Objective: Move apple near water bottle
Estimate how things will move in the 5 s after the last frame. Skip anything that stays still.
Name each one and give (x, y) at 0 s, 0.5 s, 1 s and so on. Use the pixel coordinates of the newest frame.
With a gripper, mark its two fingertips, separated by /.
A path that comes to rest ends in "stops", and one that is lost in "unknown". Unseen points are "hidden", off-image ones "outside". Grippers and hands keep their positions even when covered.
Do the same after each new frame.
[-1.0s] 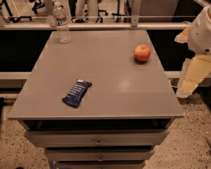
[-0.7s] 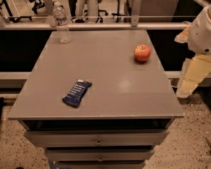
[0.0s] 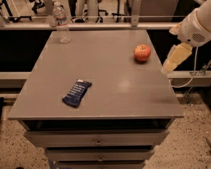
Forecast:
red apple: (142, 53) (142, 53) (142, 53) (142, 53) (139, 50) (134, 45) (126, 41) (118, 36) (103, 33) (87, 35) (77, 36)
robot gripper with yellow fingers: (164, 72)/(170, 31) (154, 70)/(164, 34) (144, 67)/(157, 38) (135, 64)/(148, 43) (130, 58)/(140, 43) (126, 52)/(135, 38) (118, 47)/(127, 34) (110, 43)/(119, 29) (95, 39)/(104, 26) (80, 41)/(89, 28) (70, 42)/(78, 29)

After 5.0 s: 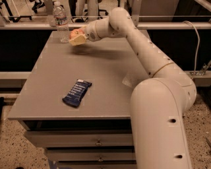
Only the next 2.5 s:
robot gripper with yellow fingers: (70, 42)/(78, 29) (67, 43)/(76, 30) (67, 42)/(75, 30) (67, 42)/(75, 30) (68, 45)/(78, 29) (70, 48)/(81, 28)

